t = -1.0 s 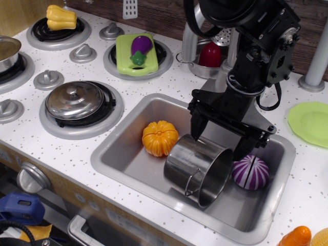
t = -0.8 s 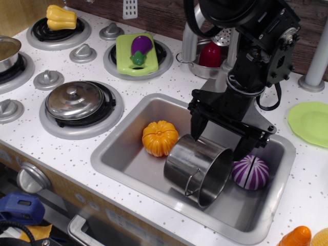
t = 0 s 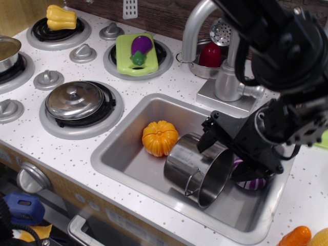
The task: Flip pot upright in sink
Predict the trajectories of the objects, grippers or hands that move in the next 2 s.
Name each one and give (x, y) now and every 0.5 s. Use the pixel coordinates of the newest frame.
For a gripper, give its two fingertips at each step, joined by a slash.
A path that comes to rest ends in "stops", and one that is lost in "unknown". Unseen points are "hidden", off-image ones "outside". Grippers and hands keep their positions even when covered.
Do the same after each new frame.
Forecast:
steel pot: (198, 170) (198, 170) (198, 170) (204, 174) (209, 177)
black robot gripper: (199, 151)/(233, 179) (189, 147)/(218, 177) (181, 141)/(208, 173) (178, 150)/(195, 168) (175, 158)/(182, 164)

